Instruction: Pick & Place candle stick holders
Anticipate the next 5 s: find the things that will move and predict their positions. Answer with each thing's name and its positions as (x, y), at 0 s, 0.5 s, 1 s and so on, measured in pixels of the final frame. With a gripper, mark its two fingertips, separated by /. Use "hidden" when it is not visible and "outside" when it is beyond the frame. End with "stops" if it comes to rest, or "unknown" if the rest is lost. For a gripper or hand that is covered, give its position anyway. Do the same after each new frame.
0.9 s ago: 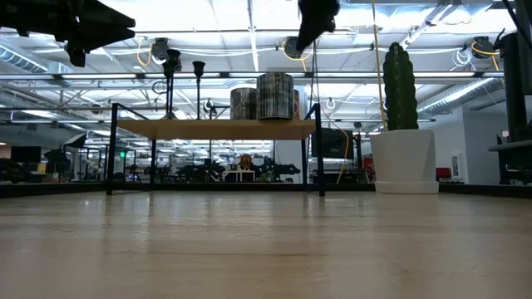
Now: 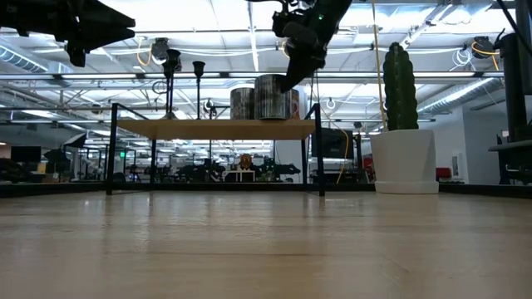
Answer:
robot's left gripper: (135, 32)/(135, 22) (135, 32)/(135, 22) (135, 32)/(135, 23) (135, 32)/(135, 22) (134, 13)/(130, 2) (147, 4)/outside (160, 23)/(157, 12) (132, 42)/(126, 32) (131, 55)/(125, 46) (125, 63)/(118, 54) (125, 68)/(118, 60)
robot's right gripper: (288, 89)/(288, 89) (283, 87)/(283, 87) (285, 69)/(285, 69) (322, 0)/(322, 0) (370, 15)/(370, 15) (405, 17)/(405, 17) (423, 23)/(423, 23) (431, 24)/(431, 24) (423, 56)/(423, 56) (428, 66)/(428, 66) (420, 84)/(420, 84)

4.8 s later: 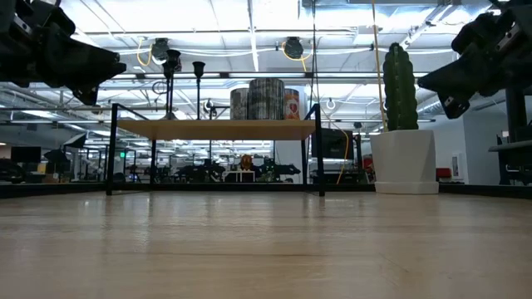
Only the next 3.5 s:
robot's left gripper: (125, 65)/(118, 56) (126, 74)/(120, 66) (128, 79)/(122, 71) stops
robot's right gripper: (421, 77)/(421, 77) (412, 89)/(412, 89) stops

